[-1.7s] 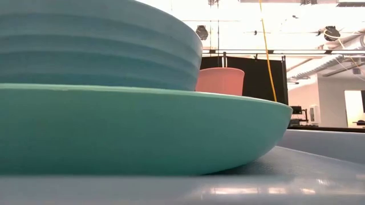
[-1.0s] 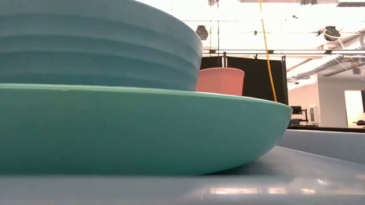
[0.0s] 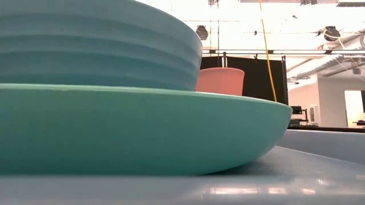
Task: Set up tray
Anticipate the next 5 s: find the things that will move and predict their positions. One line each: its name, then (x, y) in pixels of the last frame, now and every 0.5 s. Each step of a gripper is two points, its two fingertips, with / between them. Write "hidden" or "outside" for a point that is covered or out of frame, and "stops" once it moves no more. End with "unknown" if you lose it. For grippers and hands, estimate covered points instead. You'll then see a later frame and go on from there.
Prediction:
black robot gripper: outside outside outside (160, 16)/(169, 16) (146, 26)/(162, 27) (130, 21)/(146, 22) (125, 20)/(141, 21) (124, 21)/(140, 22) (125, 28)/(141, 29) (125, 36)/(142, 38) (125, 44)/(142, 45)

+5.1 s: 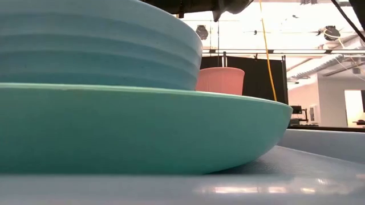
black robot gripper: (124, 46)/(141, 47) (118, 65)/(135, 67) (114, 71)/(132, 74) (111, 74)/(129, 77) (108, 77)/(125, 80) (99, 84)/(116, 87) (93, 91)/(110, 94) (89, 99)/(106, 102) (86, 108)/(103, 111) stops

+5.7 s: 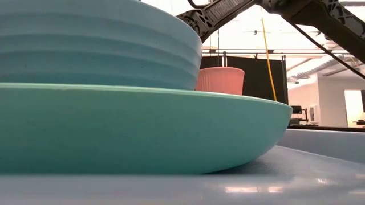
black robot gripper: (86, 111)/(103, 114) (86, 107)/(103, 110) (87, 100)/(104, 102) (100, 58)/(116, 63) (121, 20)/(134, 26) (170, 19)/(179, 26) (223, 30)/(228, 38) (293, 65)/(300, 67) (351, 79)/(360, 76) outside outside

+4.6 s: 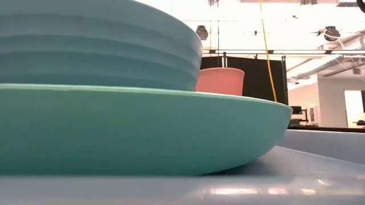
knife with cream handle: hidden hidden hidden hidden hidden hidden hidden (348, 115) (331, 71) hidden (300, 1)

